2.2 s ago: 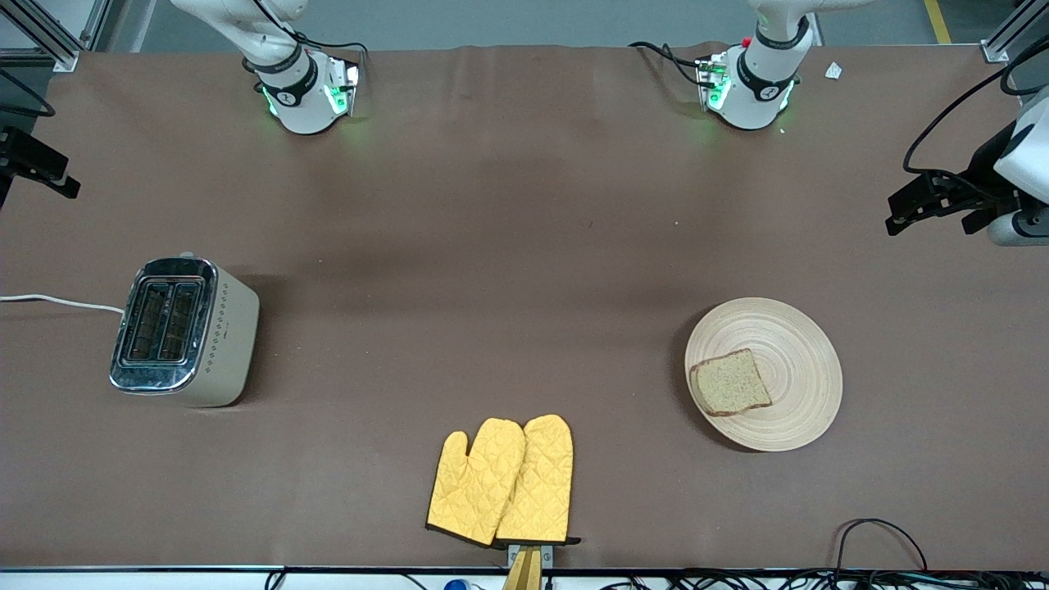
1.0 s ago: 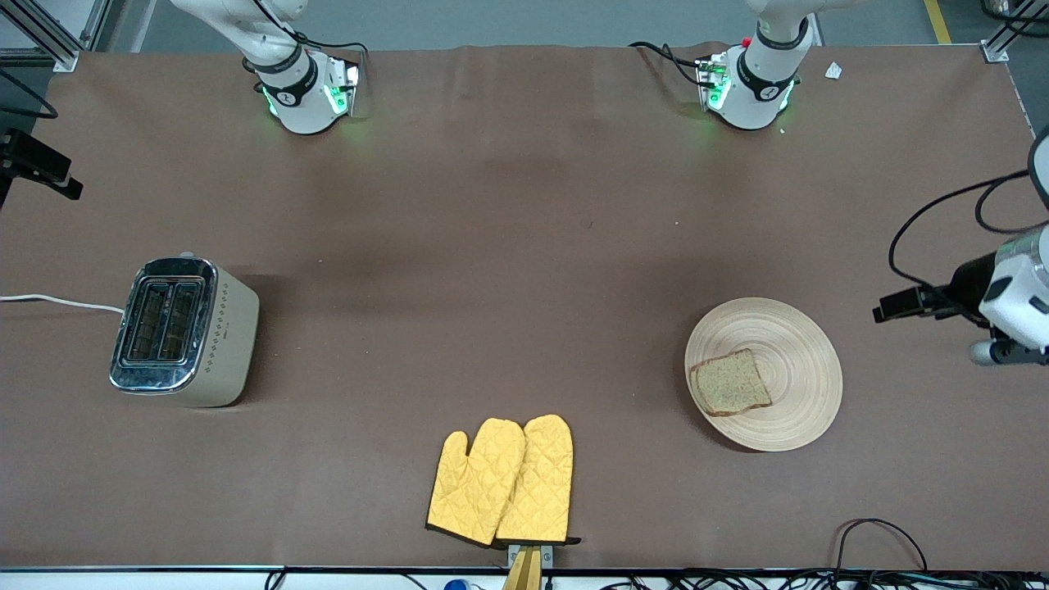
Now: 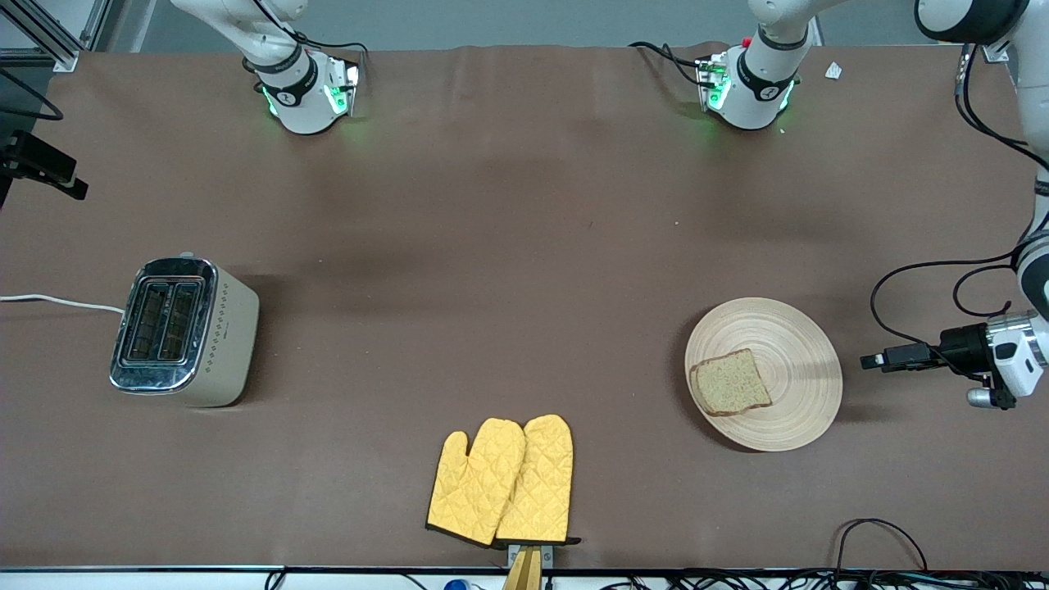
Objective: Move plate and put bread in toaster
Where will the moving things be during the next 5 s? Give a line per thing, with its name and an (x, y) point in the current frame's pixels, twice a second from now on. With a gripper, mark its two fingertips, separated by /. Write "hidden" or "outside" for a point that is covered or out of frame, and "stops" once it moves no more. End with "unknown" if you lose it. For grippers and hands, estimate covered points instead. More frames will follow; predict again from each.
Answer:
round wooden plate: (764, 374) (764, 374) (764, 374) (755, 376) (742, 379) (699, 373) (617, 355) (535, 337) (515, 330) stops
slice of bread: (731, 383) (731, 383) (731, 383) (720, 384) (704, 385) (658, 376) (576, 357) (497, 338) (479, 330) stops
robot's left gripper: (860, 367)/(878, 370) (832, 372)/(842, 378) (822, 376)/(827, 379) (823, 377)/(824, 378) (820, 386)/(821, 387) (775, 389)/(775, 391) (680, 373)/(681, 375) (592, 356)/(594, 358) (570, 350)/(573, 352) (589, 365)/(603, 372) (689, 404)/(712, 409)
robot's right gripper: (9, 190)/(82, 193) (9, 190)/(83, 193) (10, 191)/(83, 193) (10, 191)/(84, 193) (14, 192)/(88, 193) (31, 193)/(104, 191) (30, 193)/(103, 192) (29, 193)/(102, 192) (29, 194)/(102, 193) (29, 194)/(102, 193) (57, 205)/(127, 202)

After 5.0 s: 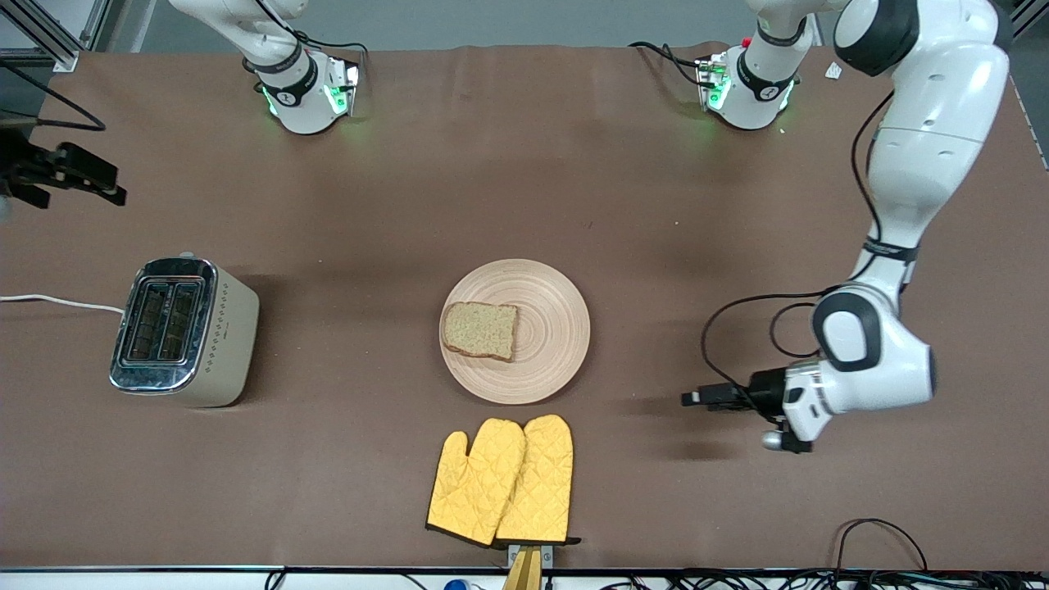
slice of bread: (480, 329) (480, 329) (480, 329) (480, 329) (480, 329) (480, 329) (480, 329) (481, 330) (482, 331) (482, 331) (449, 329)
robot's left gripper: (679, 402)/(703, 407) (753, 421)/(776, 423) (812, 397)/(846, 398) (848, 323)/(901, 329) (920, 244)/(990, 246) (938, 214)/(1014, 215) (927, 185)/(1001, 187) stops
robot's right gripper: (50, 201)/(121, 199) (178, 284)/(234, 276) (301, 310)/(349, 312) (396, 311)/(440, 314) (421, 320)/(455, 324) (425, 322)/(452, 326) (433, 323)/(457, 326) (438, 324)/(457, 327) (441, 326)/(454, 328) (447, 327)/(450, 327) (442, 321)/(443, 322)

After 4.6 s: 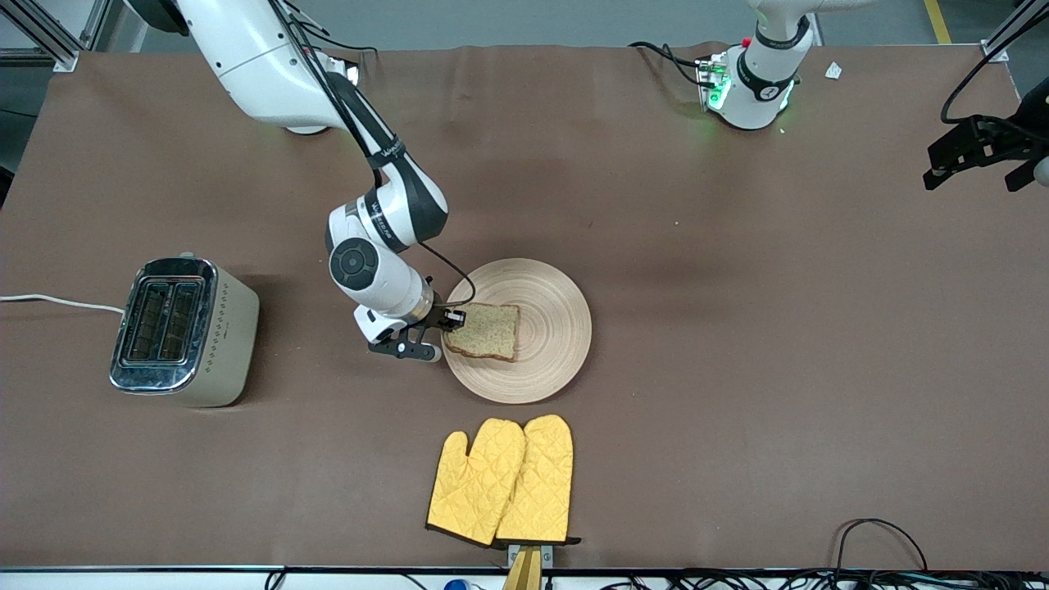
slice of bread: (482, 331) (439, 329) (393, 325) (299, 315) (192, 321) (177, 324) stops
robot's right gripper: (447, 327)/(449, 327) (438, 319)/(440, 319) (365, 308)/(366, 308) (260, 293)/(262, 294) (149, 290)/(151, 290) (100, 303)/(102, 304) (103, 308)/(106, 308) (105, 303)/(107, 304) (108, 310)/(111, 310) (137, 318)/(140, 318) (135, 330)/(178, 336)

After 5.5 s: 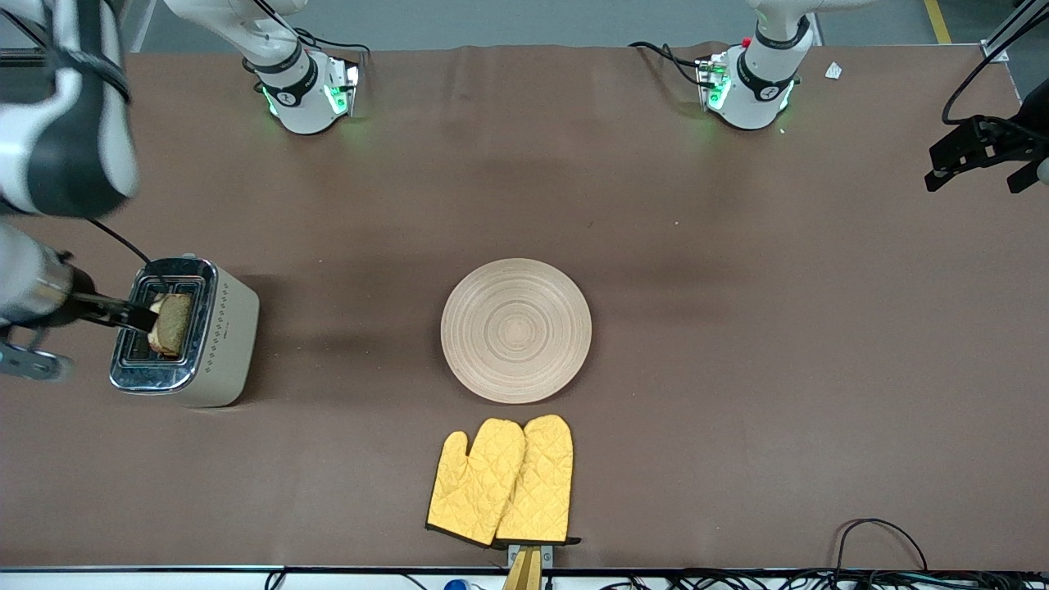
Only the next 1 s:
robot's right gripper: (76, 312)/(144, 327) (21, 229)/(85, 240) (49, 184)/(114, 191)

